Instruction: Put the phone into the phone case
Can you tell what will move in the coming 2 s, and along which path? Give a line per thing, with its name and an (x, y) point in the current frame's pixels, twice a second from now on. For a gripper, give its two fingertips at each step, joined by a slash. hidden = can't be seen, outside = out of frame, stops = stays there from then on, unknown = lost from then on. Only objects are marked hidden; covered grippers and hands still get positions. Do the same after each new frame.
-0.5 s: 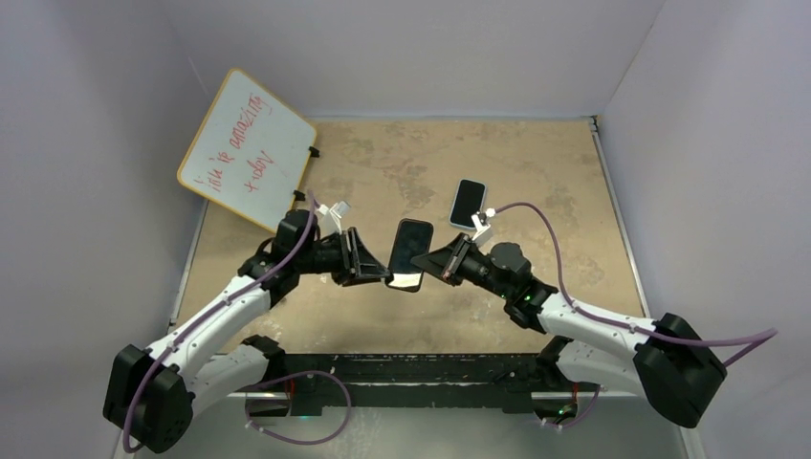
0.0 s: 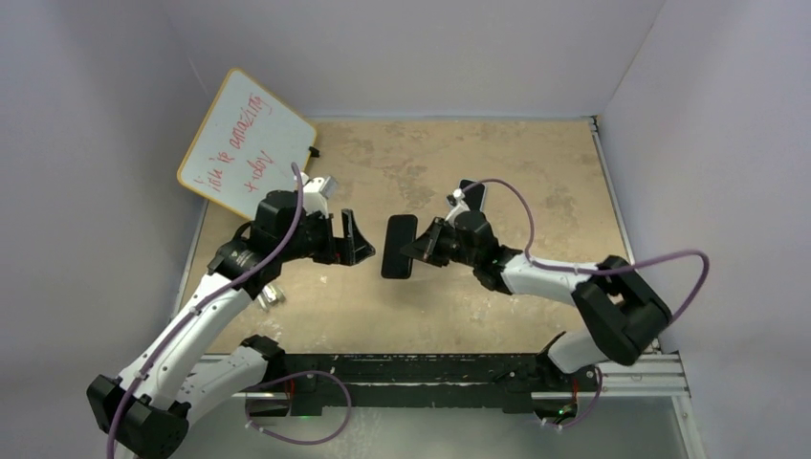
black phone in case: (399, 246) (398, 218) stops
robot's left gripper: (344, 245)/(373, 250) (328, 246)/(359, 256) (328, 247)/(360, 257) (328, 242)/(362, 250) (332, 223)/(365, 228)
robot's right gripper: (404, 249)/(404, 250) (403, 221)/(403, 222) (404, 211)/(421, 217) (421, 209)/(450, 214) (458, 215)/(488, 217)

